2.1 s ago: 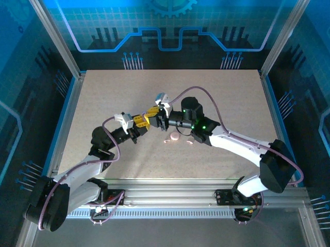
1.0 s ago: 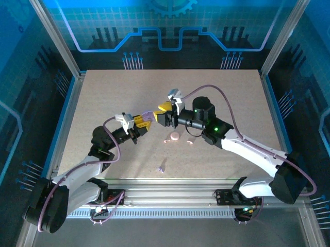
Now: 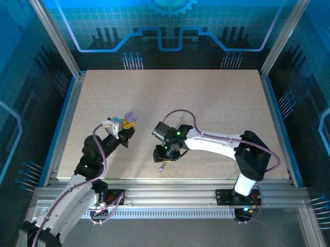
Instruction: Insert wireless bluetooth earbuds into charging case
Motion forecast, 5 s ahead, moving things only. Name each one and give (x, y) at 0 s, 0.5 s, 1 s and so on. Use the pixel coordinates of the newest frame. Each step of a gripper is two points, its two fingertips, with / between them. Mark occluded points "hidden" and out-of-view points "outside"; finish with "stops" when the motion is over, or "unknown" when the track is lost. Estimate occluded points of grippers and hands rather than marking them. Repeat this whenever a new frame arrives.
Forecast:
purple charging case: (130, 117) (129, 117) (128, 117) (128, 117) (128, 117) (129, 118) (136, 122) (142, 126) (146, 128) stops
purple earbud: (161, 169) (161, 169) (161, 169) (161, 169) (161, 169) (160, 166) (155, 149) (150, 133) hidden (144, 126) (144, 126)
robot's left gripper: (131, 121)/(133, 122) (129, 120)/(132, 122) (128, 121)/(131, 123) (128, 121)/(131, 123) (128, 121)/(131, 123) (128, 121)/(131, 123) (135, 124)/(137, 126) (143, 129)/(145, 131) (147, 131)/(148, 133) stops
robot's right gripper: (157, 159)/(165, 159) (157, 165)/(164, 164) (158, 168)/(165, 167) (159, 169)/(165, 168) (160, 168)/(164, 167) (161, 167)/(164, 166) (160, 148)/(163, 147) (157, 125)/(159, 123) (146, 123)/(147, 120) stops

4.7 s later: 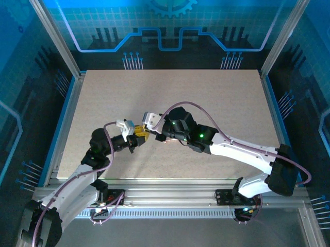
robot's right gripper: (146, 123)/(147, 120) (146, 124)/(147, 122) (148, 124)/(148, 122) (147, 124)/(148, 122) (147, 124)/(148, 122) (147, 125)/(148, 122) (148, 125)/(148, 123) (148, 128)/(149, 125) (149, 130)/(149, 126) stops

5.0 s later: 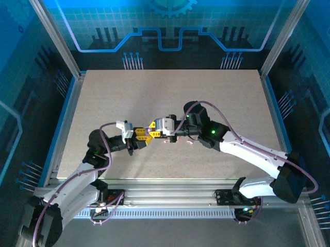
purple charging case: (148, 130) (149, 130) (150, 131) (150, 131) (150, 130) (151, 132) (152, 134) (152, 135) stops
purple earbud: (148, 130) (150, 131) (149, 132) (149, 132) (151, 132) (151, 134) (152, 135) (152, 137) stops
robot's left gripper: (151, 132)/(151, 136) (151, 132)/(152, 136) (151, 133)/(152, 136) (151, 134)/(152, 137) (151, 132)/(151, 136) (152, 136)/(153, 140) (153, 137)/(153, 141) stops
robot's right gripper: (150, 131)/(151, 126) (153, 131)/(153, 127) (152, 134)/(152, 130) (153, 133)/(152, 129) (154, 133)/(154, 129) (155, 135)/(154, 131) (156, 135)/(155, 131) stops

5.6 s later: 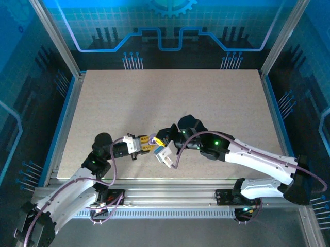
purple charging case: (154, 139) (154, 137) (154, 136) (153, 134) (153, 132) (152, 130) (152, 129) (152, 129) stops
purple earbud: (153, 140) (154, 139) (154, 138) (154, 136) (154, 133) (154, 132) (154, 131) (154, 130) stops
robot's left gripper: (154, 140)/(154, 144) (153, 138)/(154, 141) (153, 137)/(154, 141) (153, 136)/(154, 139) (152, 132)/(153, 136) (152, 131)/(153, 135) (152, 131)/(153, 135) (152, 130)/(153, 134) stops
robot's right gripper: (157, 138)/(156, 136) (158, 138)/(157, 136) (158, 139)/(157, 136) (159, 141)/(157, 135) (161, 138)/(162, 129) (160, 138)/(162, 130) (158, 139)/(159, 131) (156, 140)/(156, 133) (155, 140)/(156, 133) (161, 139)/(163, 132) (158, 137)/(160, 129)

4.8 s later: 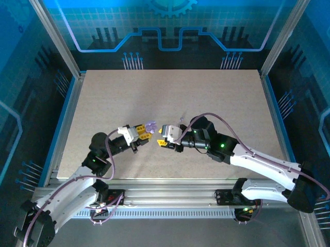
purple charging case: (151, 127) (151, 127) (150, 126) (150, 126) (149, 126) (147, 122) (150, 125) (150, 115) (154, 112) stops
purple earbud: (153, 128) (153, 128) (152, 128) (151, 128) (150, 127) (148, 124) (151, 127) (152, 116) (155, 113) stops
robot's left gripper: (150, 128)/(152, 132) (150, 128)/(152, 132) (150, 128)/(152, 132) (150, 128)/(152, 132) (149, 128)/(151, 131) (146, 125)/(149, 128) (149, 127)/(151, 130) (150, 117)/(152, 119) (154, 114)/(156, 115) stops
robot's right gripper: (159, 138)/(161, 130) (156, 136)/(158, 128) (154, 136)/(156, 129) (151, 135)/(152, 130) (159, 130)/(161, 123) (173, 119)/(178, 117) (181, 116)/(186, 117) (181, 113)/(187, 114) (181, 117)/(186, 118) stops

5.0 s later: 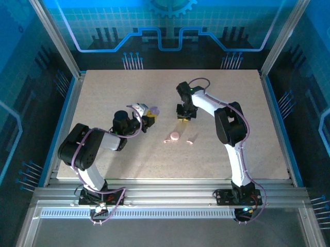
purple charging case: (154, 111) (156, 112) (159, 111) (160, 109) (160, 107) (160, 107) (160, 106) (160, 106) (161, 107) (162, 108) (163, 109)
purple earbud: (156, 112) (158, 113) (160, 112) hidden hidden hidden hidden hidden hidden hidden (164, 110)
purple earbud: (181, 120) (182, 114) hidden hidden hidden hidden hidden (162, 105) (163, 105) (165, 105) (167, 105)
robot's left gripper: (154, 113)/(156, 115) (156, 114)/(157, 116) (159, 113)/(161, 115) (160, 111)/(162, 113) (160, 109)/(162, 111) (160, 109)/(162, 111) (161, 109)/(162, 110) (161, 108)/(163, 110) (162, 109)/(163, 111) stops
robot's right gripper: (182, 119)/(185, 119) (184, 114)/(186, 115) (177, 105)/(179, 105) (167, 103)/(169, 104) (164, 102)/(166, 103) (163, 103)/(166, 104) (162, 103)/(167, 104) (163, 103)/(168, 105) (168, 99)/(173, 101) (170, 98)/(175, 100) (169, 102)/(173, 103)

